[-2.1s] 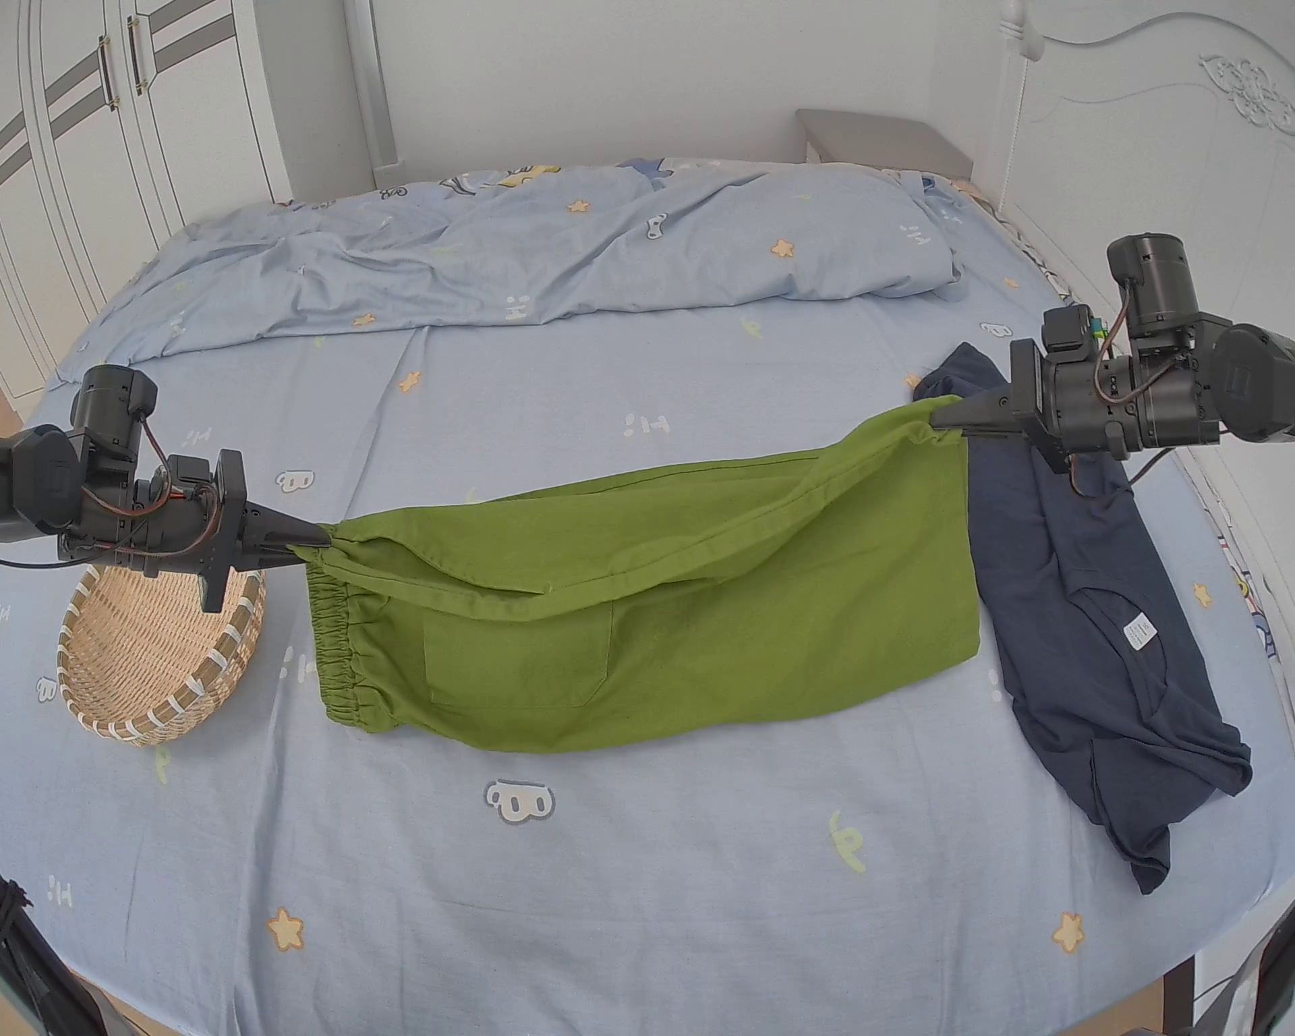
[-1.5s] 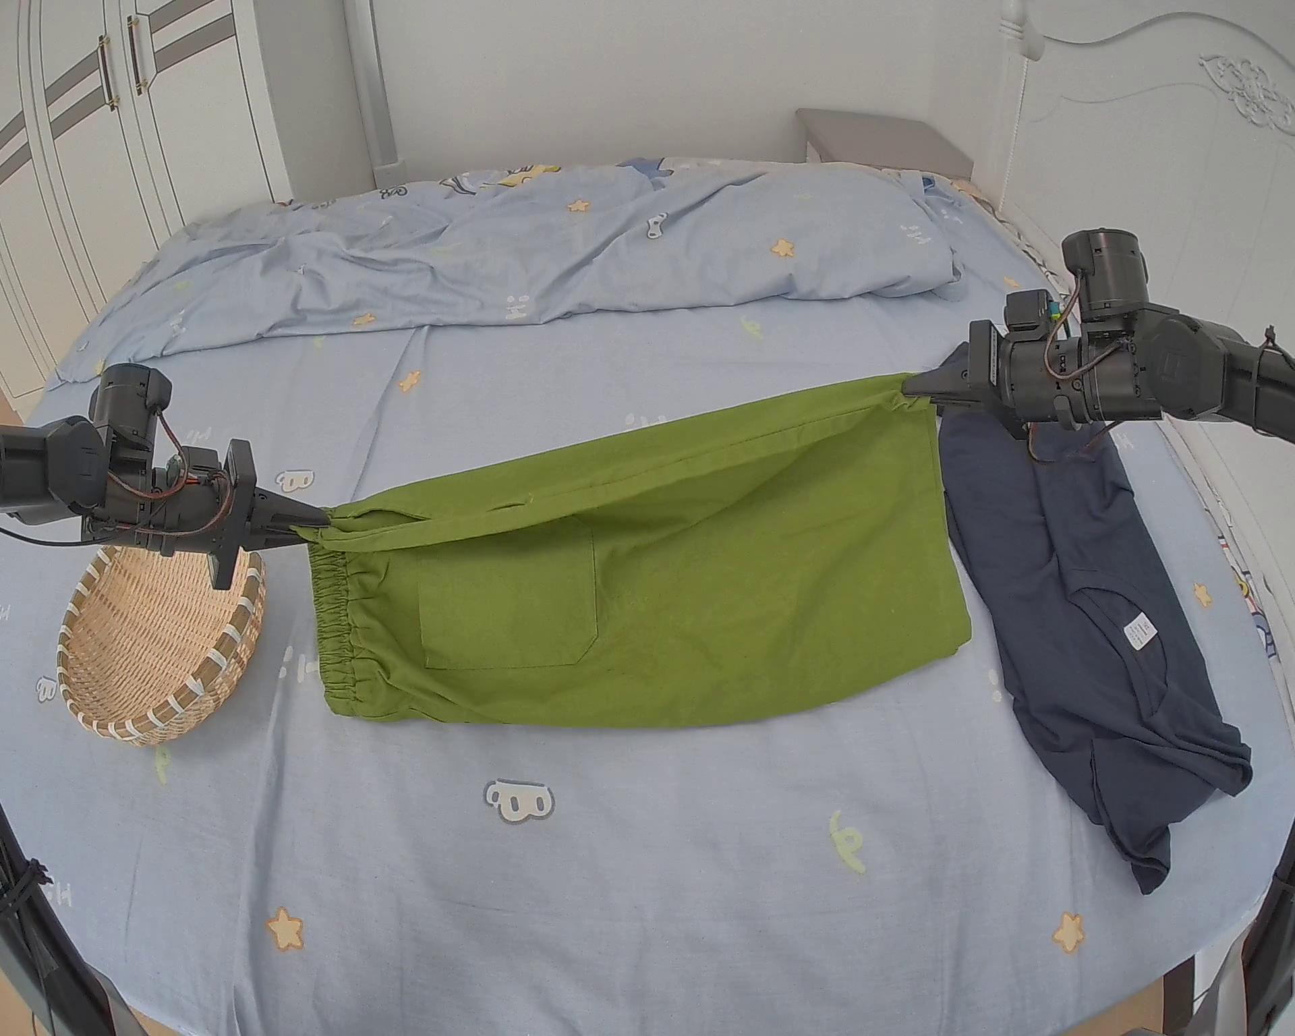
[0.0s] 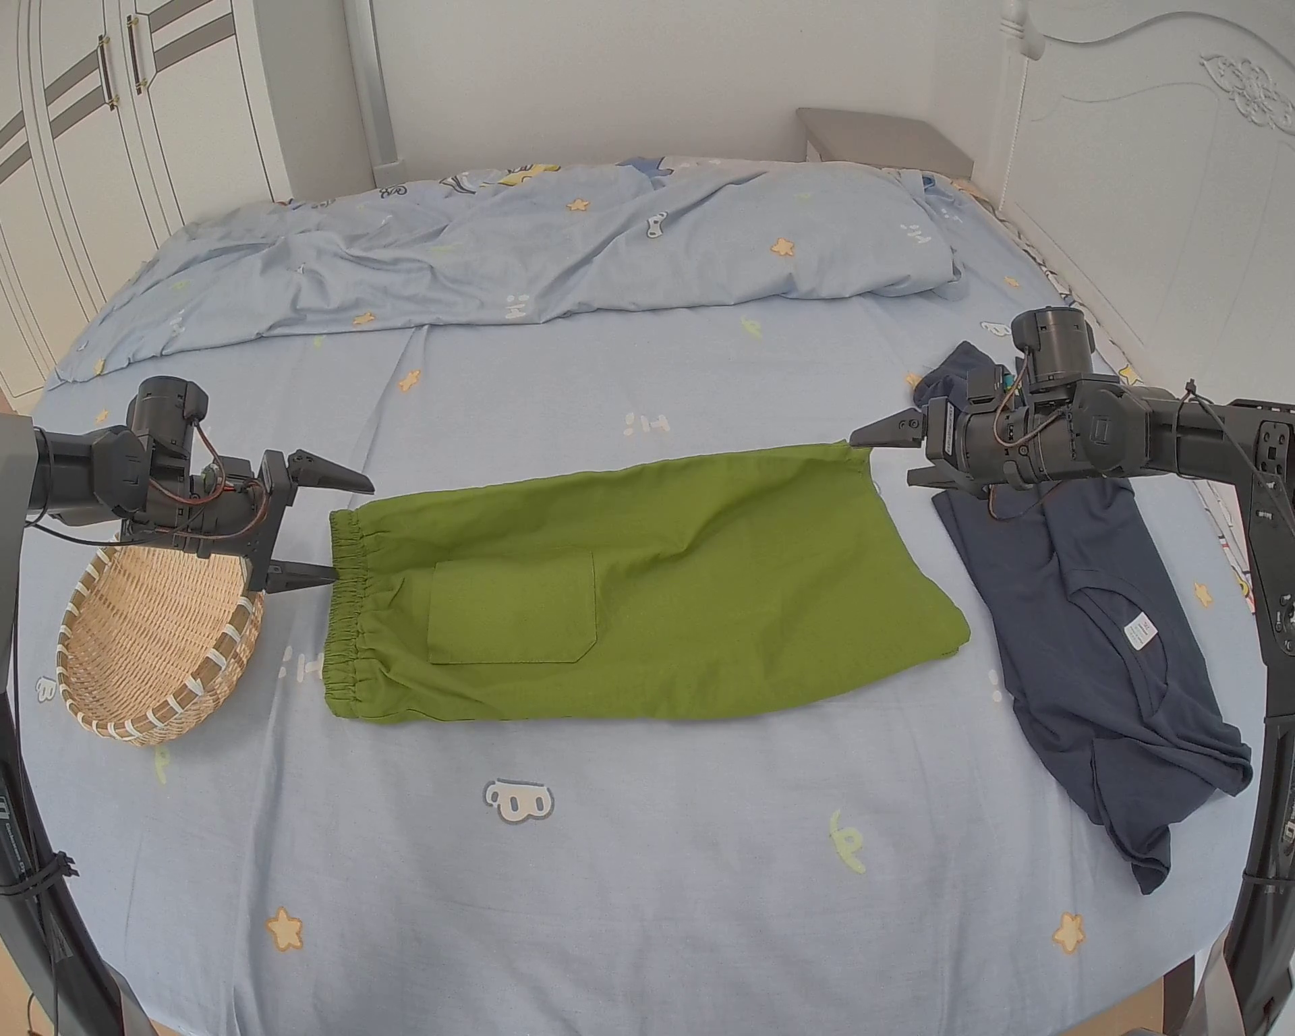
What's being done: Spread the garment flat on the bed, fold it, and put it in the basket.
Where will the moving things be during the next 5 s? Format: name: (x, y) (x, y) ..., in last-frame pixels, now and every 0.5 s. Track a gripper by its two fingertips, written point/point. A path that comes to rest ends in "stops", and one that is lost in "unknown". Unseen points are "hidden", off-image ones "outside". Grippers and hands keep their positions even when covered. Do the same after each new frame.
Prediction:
green shorts: (643, 589) (644, 587) (645, 581) (645, 581) (645, 581) (645, 581) (642, 579) (637, 576) (635, 575) (637, 591) (643, 672)
robot's left gripper: (332, 567)/(364, 483) (347, 518)/(373, 430) (343, 522)/(375, 439) (325, 615)/(365, 549) (344, 646)/(385, 598) (359, 651)/(401, 604) (378, 624)/(387, 613) (367, 600)/(373, 591) (366, 594)/(373, 585) (366, 593)/(373, 584) (359, 634)/(366, 625)
robot's right gripper: (849, 446)/(904, 479) (855, 461)/(910, 494) (870, 466)/(925, 498) (899, 467)/(952, 501) (909, 473)/(962, 507) (906, 478)/(959, 510) (907, 478)/(959, 511) (888, 537)/(943, 567) (857, 585)/(913, 612) (882, 601)/(887, 604) (913, 627)/(918, 631)

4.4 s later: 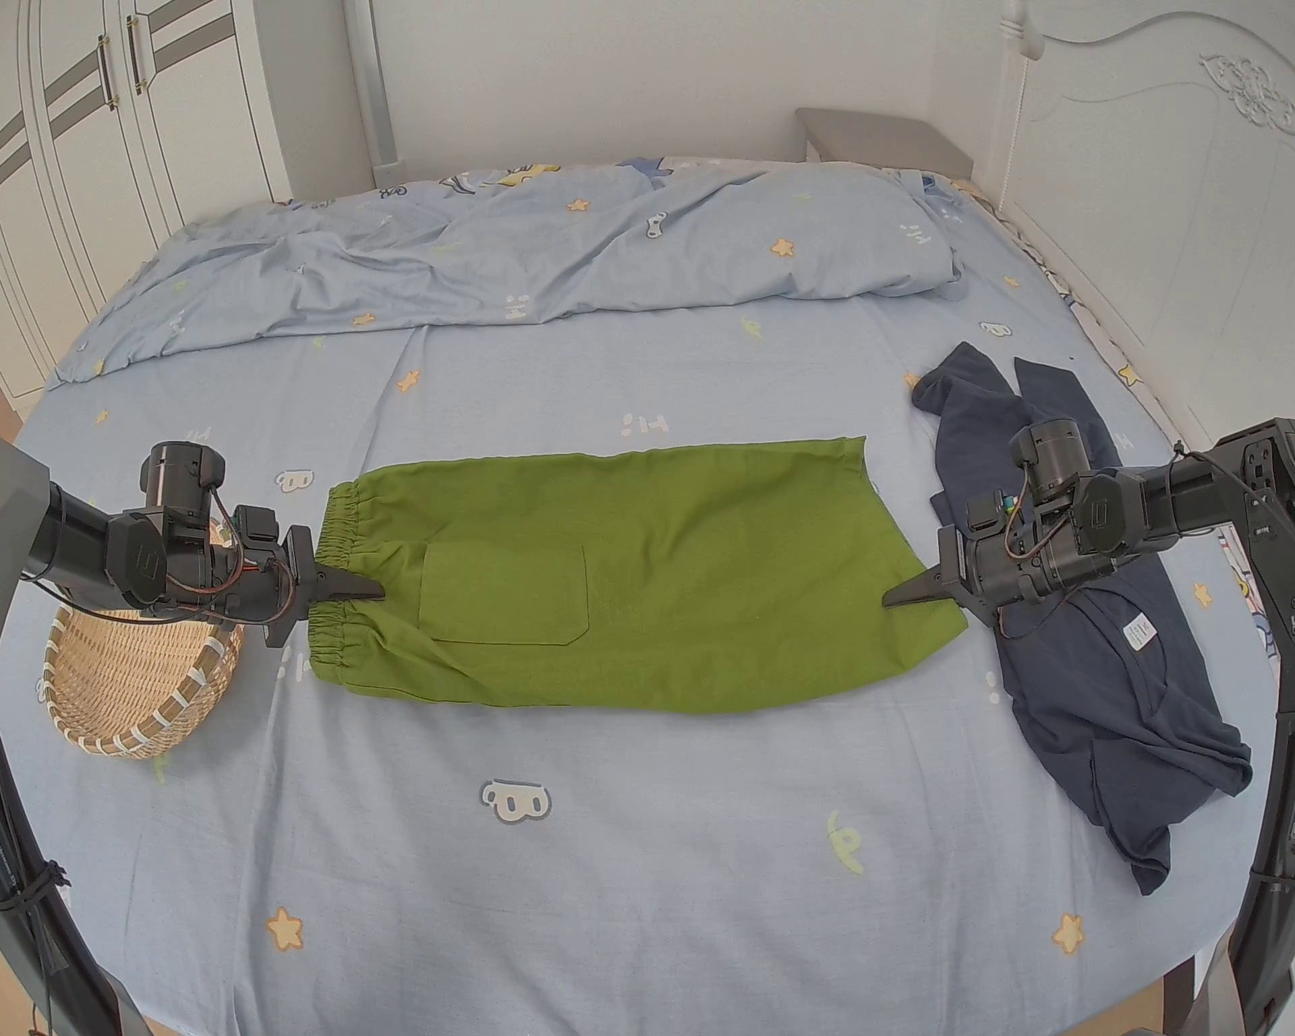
green shorts: (635, 575) (642, 656) (648, 737) (647, 819) (625, 828) (589, 832) (512, 811) (554, 818) (597, 805) (658, 817) (684, 830)
robot's left gripper: (366, 594)/(373, 585) (362, 618)/(369, 608) (339, 713)/(346, 705) (328, 829)/(335, 825) (311, 824)/(318, 819) (269, 814)/(278, 810) (193, 736)/(202, 733) (286, 727)/(299, 727) (452, 711)/(472, 717) (659, 750)/(684, 756) (735, 814)/(760, 821)
robot's right gripper: (880, 603)/(884, 605) (903, 612)/(908, 615) (942, 743)/(946, 745) (940, 881)/(944, 881) (931, 889)/(951, 885) (941, 797)/(985, 802) (990, 667)/(1030, 684) (993, 666)/(1033, 681) (992, 670)/(1033, 685) (989, 674)/(1032, 688) (984, 680)/(1028, 694)

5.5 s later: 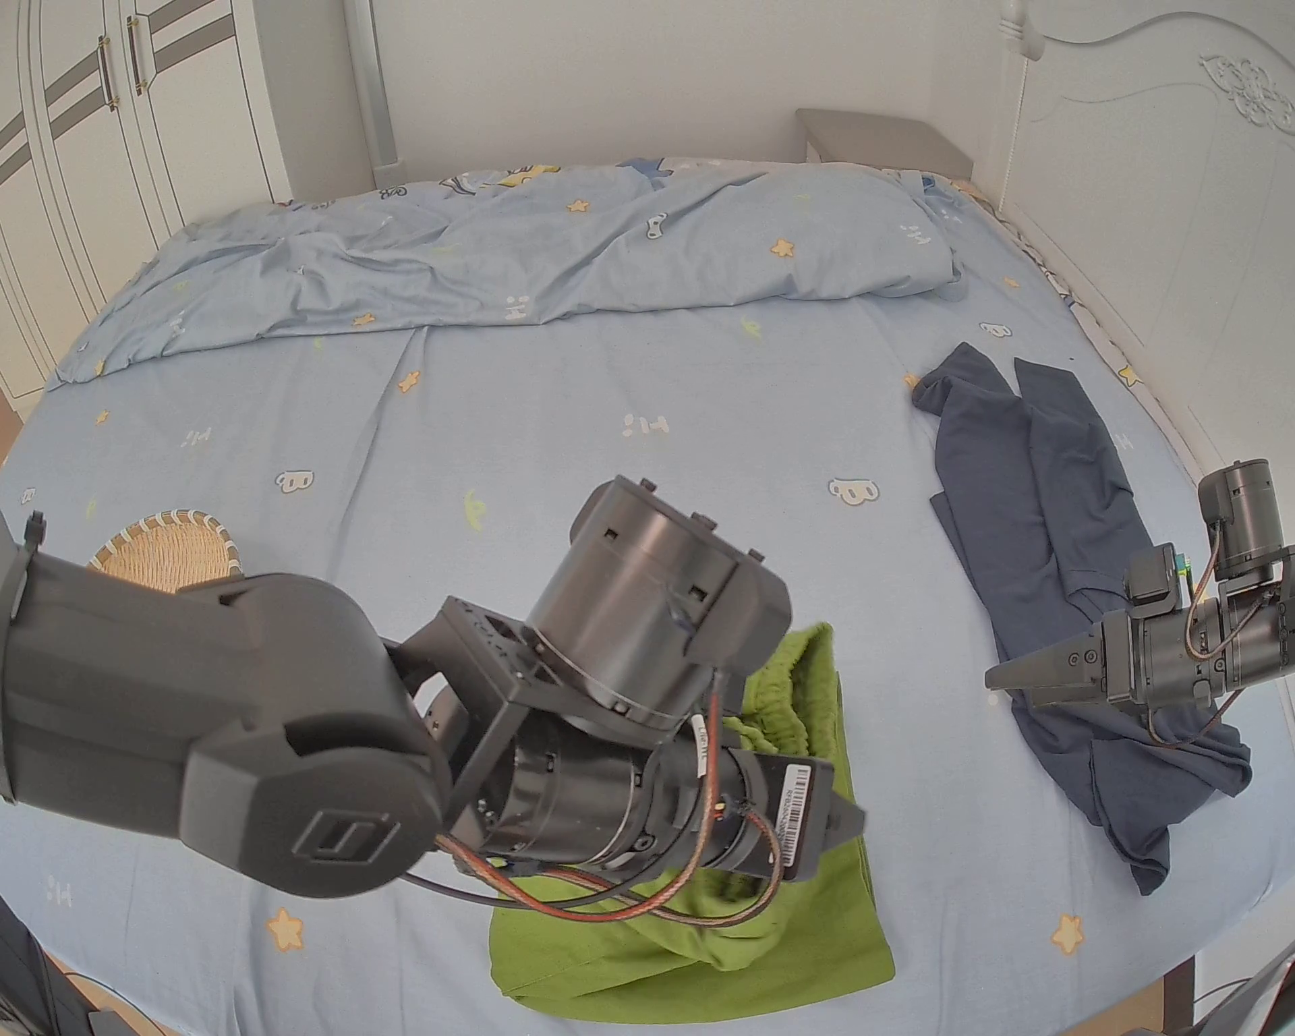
green shorts: (690, 838) (690, 840) (690, 840) (690, 840) (691, 839) (681, 828) (608, 790) (567, 763) (570, 766) (575, 768) (549, 711)
woven wicker basket: (144, 633) (144, 633) (144, 633) (144, 633) (144, 633) (144, 633) (144, 633) (154, 636) (209, 647) (271, 658) (298, 668)
robot's left gripper: (746, 796)/(850, 810) (774, 812)/(924, 796) (503, 797)/(562, 761) (493, 821)/(535, 793) (573, 853)/(630, 821) (602, 842)/(607, 838) (532, 782)/(538, 777) (510, 734)/(516, 729) (518, 743)/(524, 737) (531, 765)/(537, 761) (537, 700)/(545, 699)

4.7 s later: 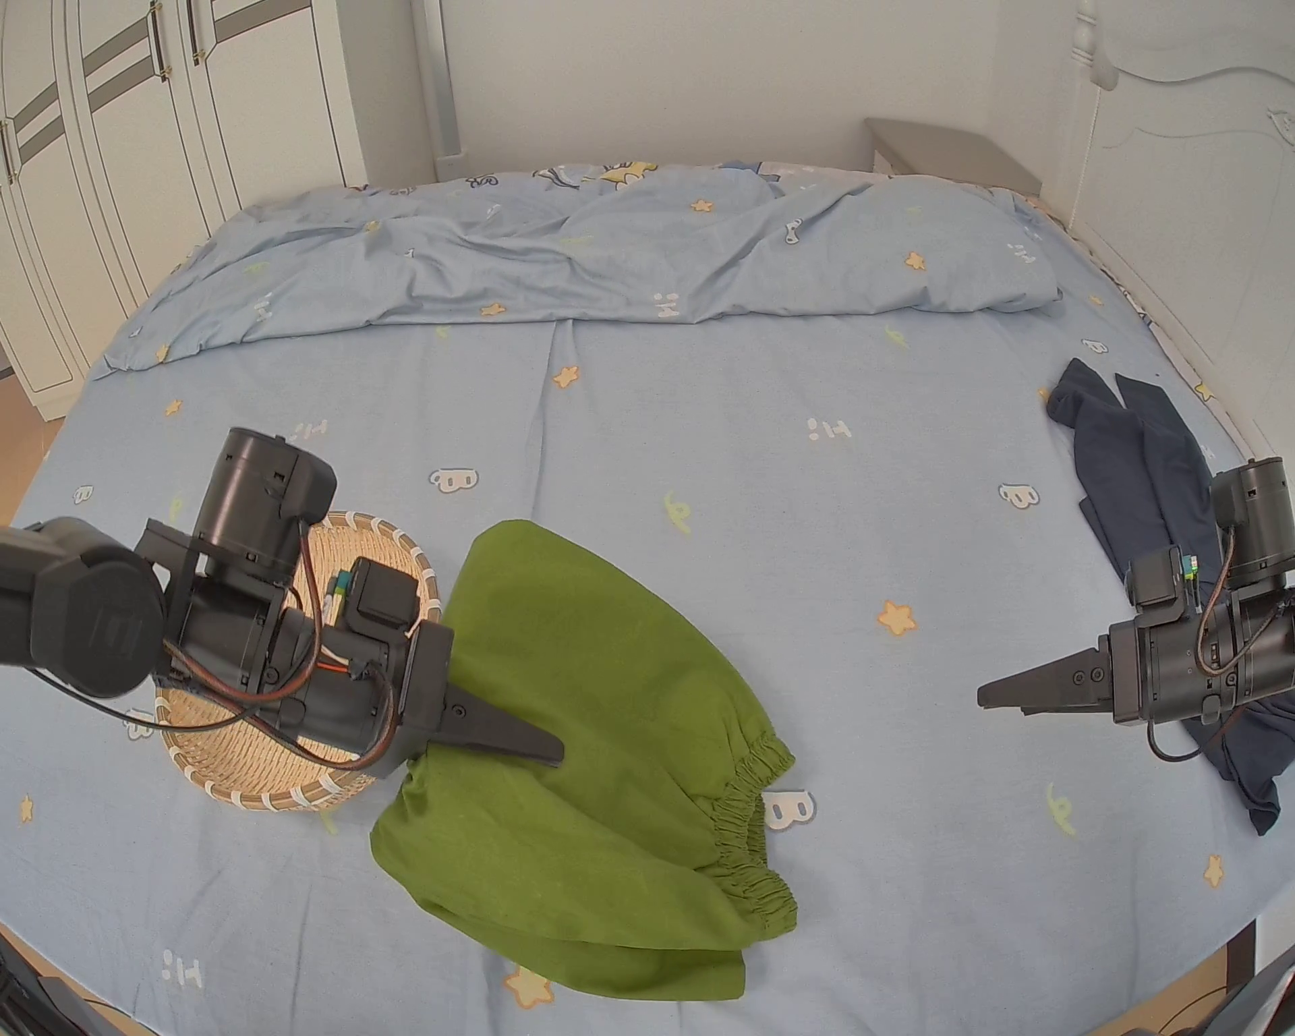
green shorts: (579, 769) (530, 673) (444, 578) (350, 484) (328, 498) (317, 586) (316, 622) stops
robot's left gripper: (549, 743)/(555, 739) (526, 635)/(534, 635) (454, 490)/(461, 489) (288, 359)/(293, 357) (270, 398)/(275, 395) (253, 550)/(257, 547) (248, 637)/(252, 633) (262, 675)/(267, 671) (224, 696)/(280, 647) (137, 679)/(202, 650) (91, 775)/(147, 802)
robot's right gripper: (979, 698)/(1020, 703) (978, 701)/(1019, 705) (974, 703)/(1016, 707) (974, 705)/(1016, 709) (972, 711)/(1014, 714) (964, 723)/(1006, 722) (959, 731)/(1001, 728) (958, 732)/(1000, 729) (958, 735)/(1000, 732) (963, 737)/(1004, 731) (1056, 902)/(1082, 828)

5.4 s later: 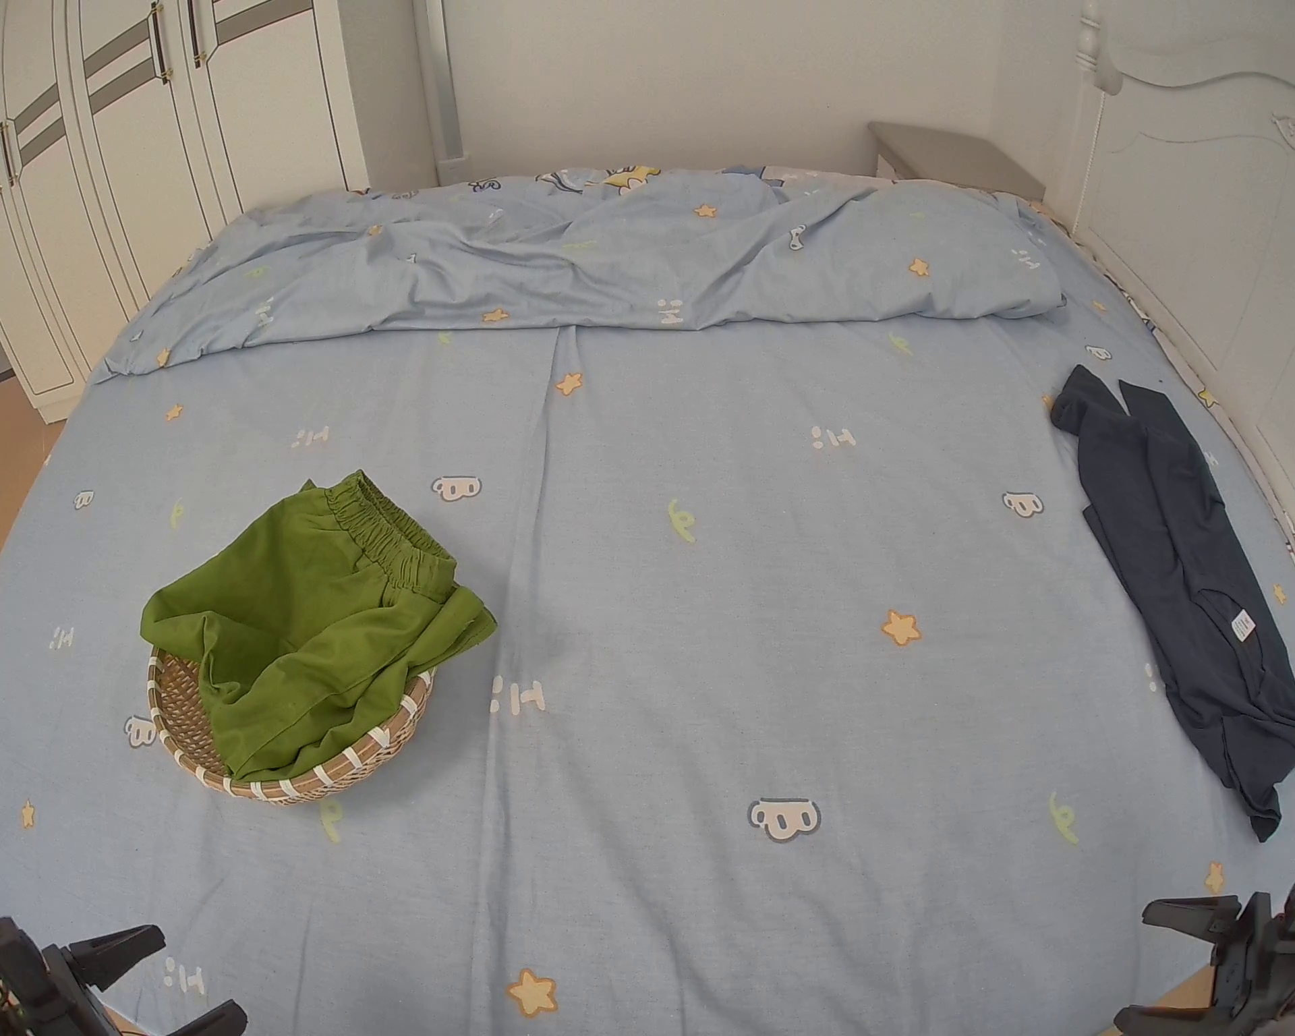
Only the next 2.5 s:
robot's left gripper: (153, 921)/(228, 998) (62, 870)/(154, 922) stops
robot's right gripper: (1108, 1014)/(1137, 913) (1209, 871)/(1256, 827) (1229, 853)/outside (1247, 841)/outside (1220, 866)/(1288, 819) unknown

